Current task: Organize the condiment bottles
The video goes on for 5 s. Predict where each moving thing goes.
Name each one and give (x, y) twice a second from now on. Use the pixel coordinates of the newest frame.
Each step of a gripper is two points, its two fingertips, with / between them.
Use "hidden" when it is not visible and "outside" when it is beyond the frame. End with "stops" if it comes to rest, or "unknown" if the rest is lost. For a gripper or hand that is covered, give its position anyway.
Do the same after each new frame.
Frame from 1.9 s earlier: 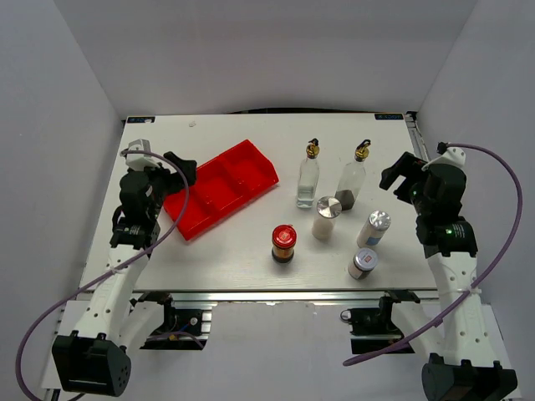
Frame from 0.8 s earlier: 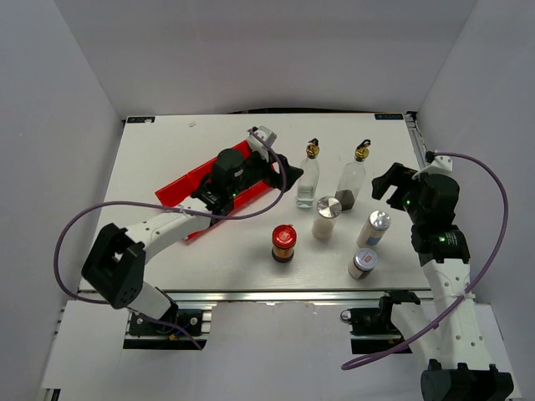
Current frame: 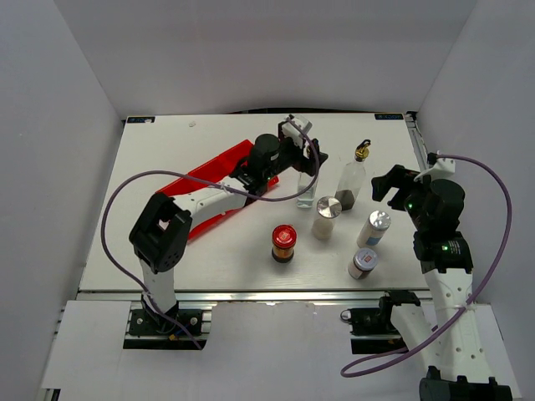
clear glass bottle with gold spout: (308, 176) (308, 174) (300, 151) (263, 127) (241, 119) (238, 130) (237, 133) (239, 139) stops
robot's left gripper: (307, 141)/(328, 156) (318, 146)/(327, 153) (306, 118)/(317, 123) (265, 80)/(278, 81) (230, 89)/(243, 87) (227, 102)/(239, 99) (222, 105)/(234, 102) (227, 112)/(239, 109) (222, 112)/(248, 106) (225, 111)/(252, 108) (210, 130)/(239, 127)
robot's right gripper: (374, 178)/(401, 184) (374, 180)/(401, 185) (375, 180)/(402, 185) (376, 179)/(403, 185) (378, 179)/(405, 185) (379, 179)/(406, 185) (378, 179)/(406, 185) (377, 180)/(404, 186) (369, 180)/(396, 183) (355, 177)/(379, 175) (345, 165)/(369, 162)

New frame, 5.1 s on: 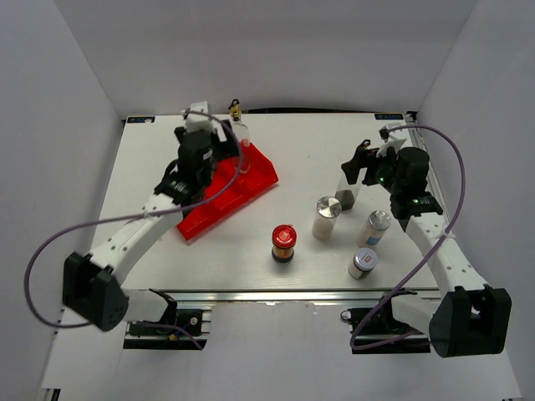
gold-spout bottle with dark contents: (352, 177) (352, 176) (333, 151) (284, 139) (255, 143) (254, 145) (256, 149) stops
robot's left gripper: (203, 138)/(232, 134) (167, 185)/(194, 172) (152, 194)/(178, 178) (147, 198)/(172, 180) (146, 200)/(170, 181) (146, 201)/(170, 182) (146, 201)/(170, 182) (147, 201)/(171, 182) (170, 197)/(196, 183) (241, 198)/(267, 200) (282, 222)/(305, 239)
robot's right gripper: (343, 164)/(366, 160) (350, 156)/(359, 154) (326, 130)/(336, 126) (270, 118)/(278, 113) (243, 125)/(251, 119) (243, 126)/(250, 121) (244, 133)/(252, 129) (238, 135)/(259, 122) (267, 145)/(292, 132) (332, 166)/(360, 165) (353, 172)/(382, 177)

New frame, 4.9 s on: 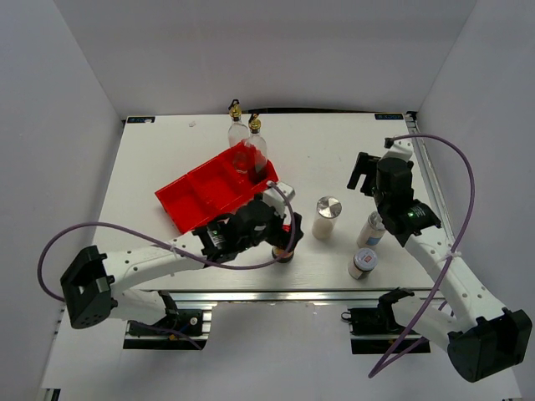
red-lidded sauce jar: (283, 243) (283, 243) (283, 243) (258, 218) (221, 183) (214, 174) (210, 169) stops
robot's left gripper: (278, 218)/(301, 232) (275, 223)/(300, 239) (276, 228)/(296, 242) (262, 216)/(283, 226) (210, 168)/(234, 166) (198, 162)/(220, 158) (197, 165)/(218, 161) (196, 160)/(219, 156) (189, 151)/(215, 145) (155, 167)/(181, 152) (147, 189)/(173, 173)
robot's right gripper: (354, 171)/(382, 176) (353, 174)/(381, 178) (353, 174)/(382, 178) (353, 174)/(382, 178) (348, 176)/(377, 177) (347, 177)/(375, 177) (350, 176)/(379, 177) (362, 177)/(391, 183) (366, 216)/(396, 222) (354, 246)/(382, 250) (352, 255)/(372, 258)

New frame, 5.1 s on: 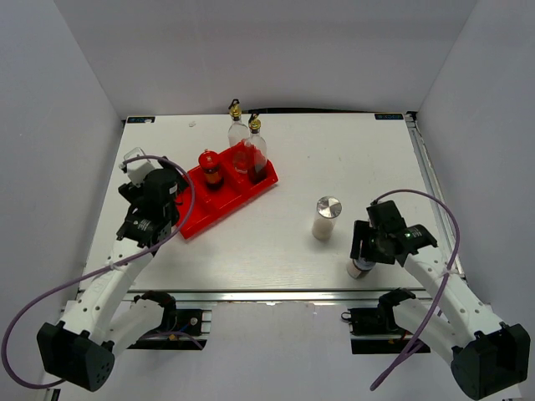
short white-lidded jar: (362, 263) (317, 246) (246, 203) (224, 181) stops
plain silver-lidded shaker: (326, 218) (326, 218) (326, 218) (326, 218) (326, 218) (326, 218) (326, 218) (326, 218) (324, 218) (317, 218) (267, 207)
robot's left gripper: (146, 191)/(171, 174) (144, 194)/(169, 177) (142, 197)/(167, 178) (142, 197)/(167, 179) (144, 197)/(169, 179) (146, 196)/(171, 179) (172, 187)/(197, 176) (260, 196)/(286, 206) (324, 198)/(344, 216) (320, 204)/(337, 220) (250, 181)/(275, 186)
robot's right gripper: (352, 255)/(373, 259) (311, 256)/(329, 248) (232, 199)/(247, 188) (214, 181)/(230, 170) (215, 188)/(229, 177) (207, 175)/(227, 161) (280, 188)/(306, 177) (366, 174)/(396, 182) (389, 185)/(417, 198) (382, 186)/(410, 196) (378, 185)/(406, 195)

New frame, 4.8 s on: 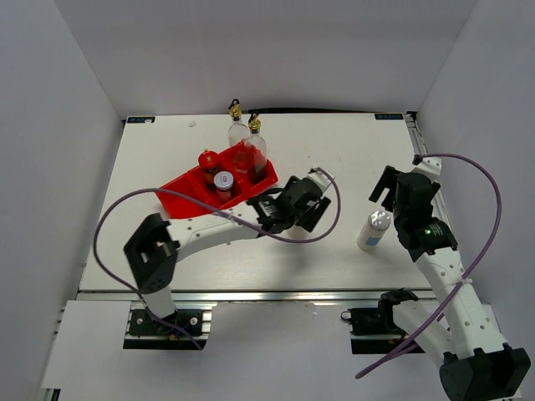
plain silver-lidded shaker: (303, 217) (226, 196) (174, 181) (176, 185) stops
silver-lidded shaker with blue label: (374, 230) (374, 230) (374, 230) (374, 230) (374, 230) (374, 230) (374, 230) (373, 230) (349, 229) (244, 217) (196, 201)
robot's left gripper: (293, 201)/(313, 215) (184, 169)/(209, 162) (158, 176)/(181, 165) (160, 183)/(182, 173) (165, 186)/(185, 177) (159, 186)/(184, 175) (142, 166)/(168, 150) (137, 183)/(162, 165) (135, 185)/(160, 166) (134, 190)/(157, 169) (125, 197)/(145, 175)
robot's right gripper: (380, 186)/(408, 196) (377, 185)/(406, 195) (376, 186)/(404, 195) (375, 187)/(404, 196) (371, 190)/(399, 198) (367, 199)/(396, 206) (368, 214)/(397, 221) (365, 219)/(390, 225) (355, 221)/(375, 224) (250, 219)/(264, 207) (188, 203)/(201, 189)

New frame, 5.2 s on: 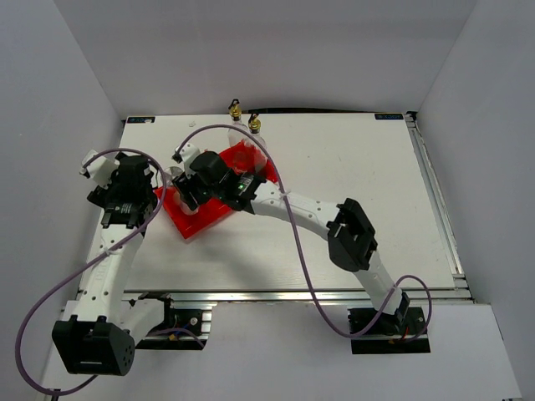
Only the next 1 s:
robot's right gripper: (182, 197)/(195, 184) (180, 200)/(197, 184) (183, 193)/(203, 175)

